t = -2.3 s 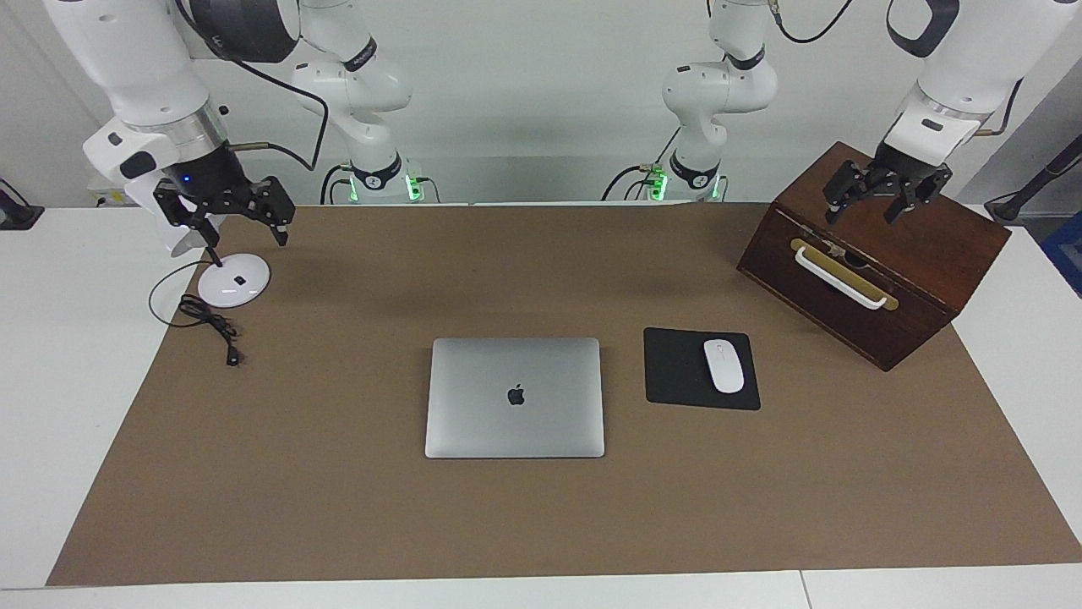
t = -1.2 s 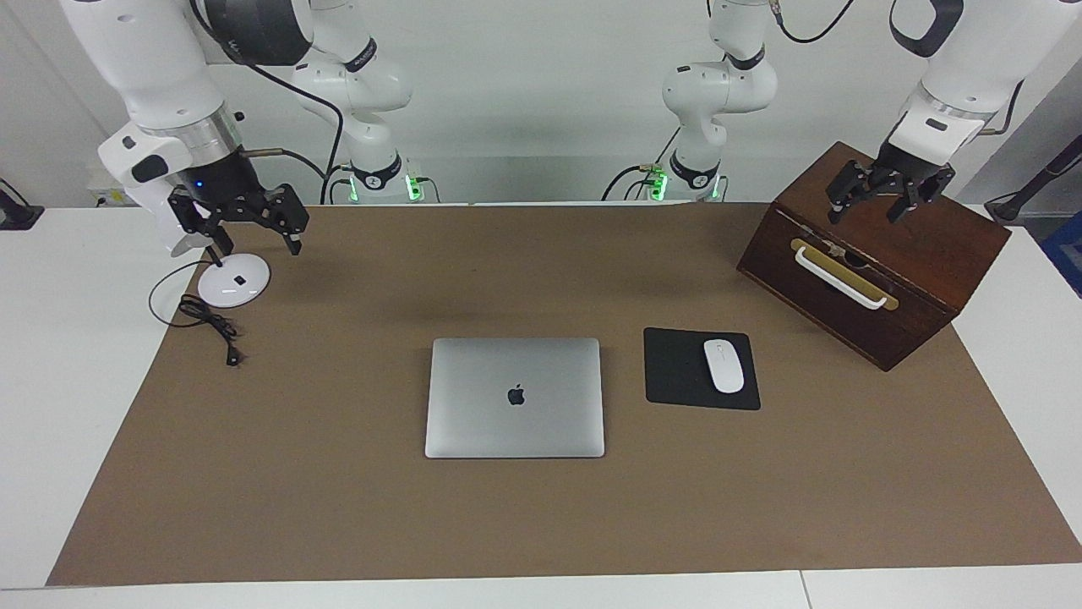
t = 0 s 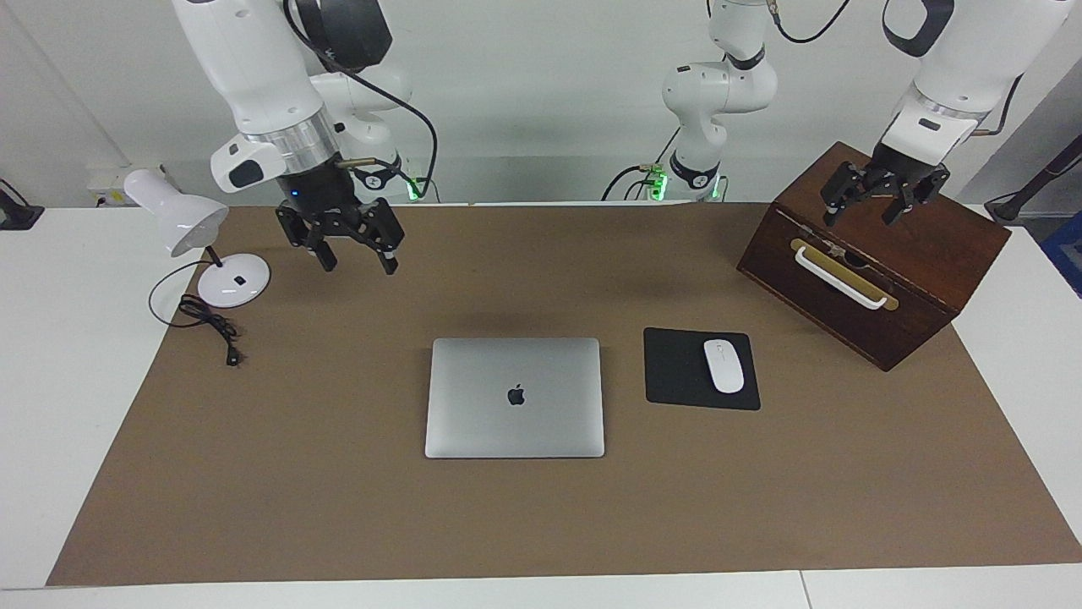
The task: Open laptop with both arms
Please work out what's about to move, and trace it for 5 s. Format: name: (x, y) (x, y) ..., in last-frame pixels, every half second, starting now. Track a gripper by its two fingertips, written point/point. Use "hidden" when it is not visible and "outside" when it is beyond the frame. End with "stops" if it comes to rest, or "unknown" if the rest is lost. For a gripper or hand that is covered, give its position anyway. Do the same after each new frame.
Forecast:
robot's left gripper: (832, 222)/(886, 220) (842, 237)/(872, 235) (842, 251)/(842, 251) (778, 289)/(778, 289) (703, 323)/(704, 323) (650, 319)/(650, 319) (615, 312)/(615, 312) (604, 321)/(604, 321) (597, 335)/(598, 335) (591, 350)/(591, 350) (590, 355)/(590, 355)
robot's right gripper: (331, 267)/(388, 270) (438, 333)/(488, 335) (558, 380)/(607, 380) (595, 371)/(636, 369) (607, 367)/(632, 360) (595, 356)/(614, 347) (607, 316)/(624, 306) (613, 295)/(630, 286) (606, 304)/(623, 297) (603, 315)/(620, 313) (578, 322)/(597, 323)

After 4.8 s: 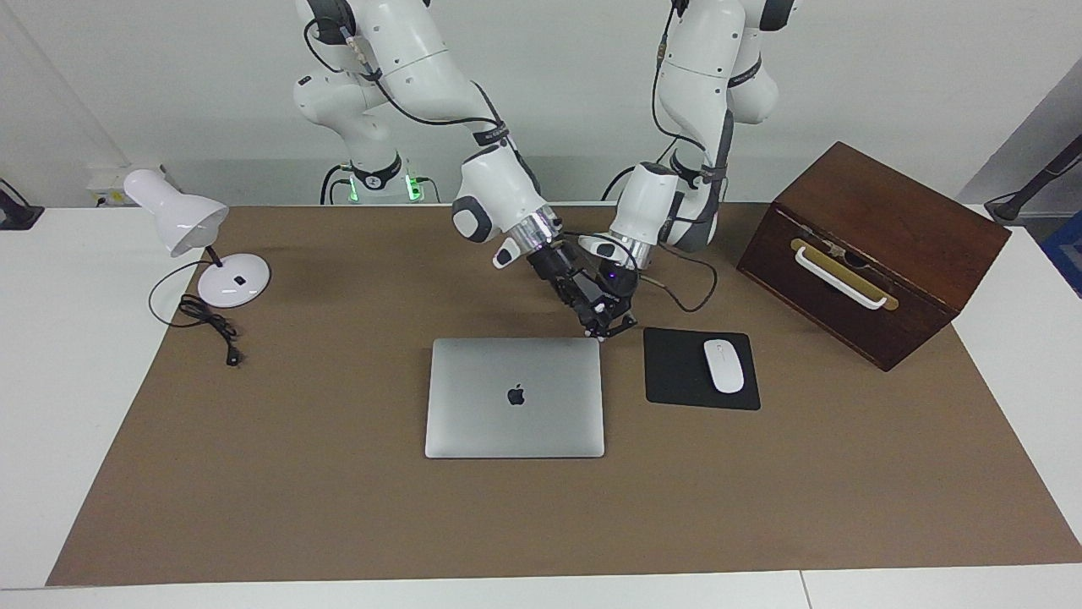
robot's right gripper: (590, 321)/(608, 323) (553, 316)/(573, 318) (532, 313)/(551, 315) (519, 314)/(538, 317) (509, 320)/(527, 323) (505, 326)/(524, 330) (507, 339)/(527, 342) (508, 345)/(529, 349) (507, 350)/(530, 358) (508, 352)/(532, 363) (508, 354)/(534, 369)

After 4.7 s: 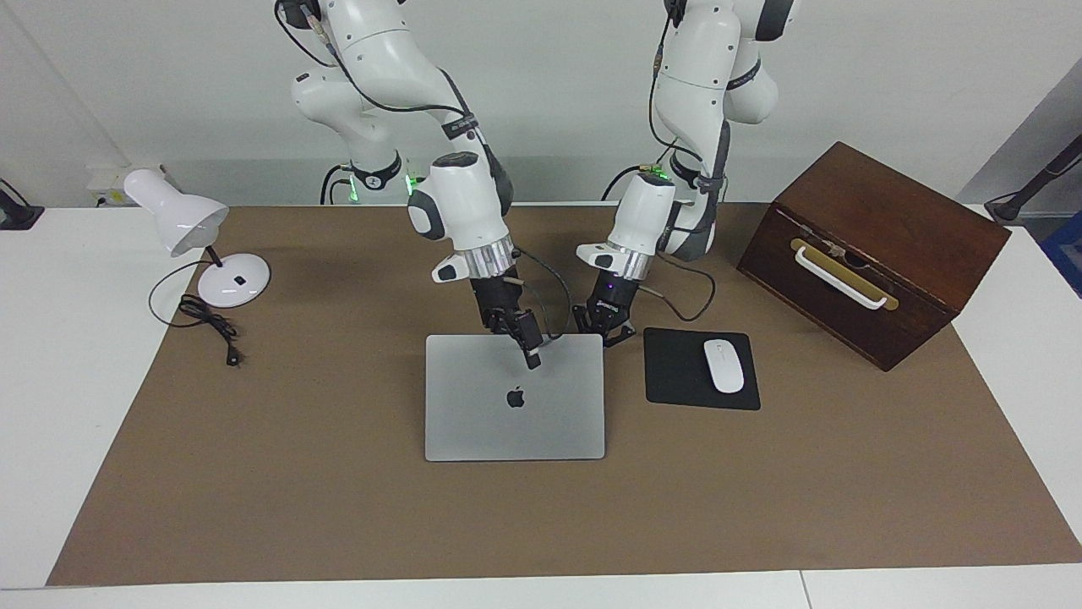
robot's right gripper: (508, 353)/(534, 366) (506, 354)/(533, 370) (508, 359)/(537, 377) (515, 370)/(545, 390) (516, 370)/(549, 392) (507, 379)/(542, 402) (499, 392)/(534, 415) (493, 408)/(529, 431) (487, 415)/(524, 438) (485, 414)/(521, 438) (472, 378)/(512, 403)

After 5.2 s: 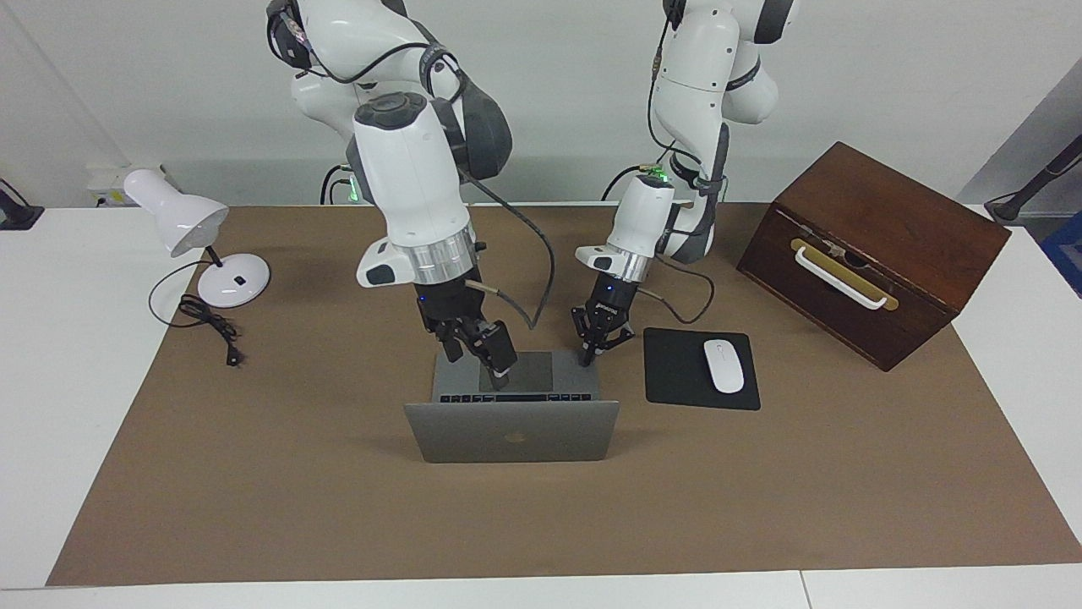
robot's left gripper: (588, 365)/(589, 365) (593, 375)/(593, 375) (607, 386)/(607, 386) (630, 368)/(631, 368) (675, 338)/(678, 339) (736, 292)/(784, 297) (793, 253)/(847, 253) (820, 230)/(872, 227) (822, 229)/(874, 226) (827, 210)/(881, 207) (820, 206)/(874, 203)
robot's right gripper: (457, 360)/(499, 384) (364, 328)/(413, 346) (259, 304)/(320, 310) (207, 270)/(278, 268) (190, 273)/(258, 270) (189, 274)/(253, 273) (199, 271)/(261, 271) (199, 273)/(262, 273) (198, 273)/(260, 273) stops

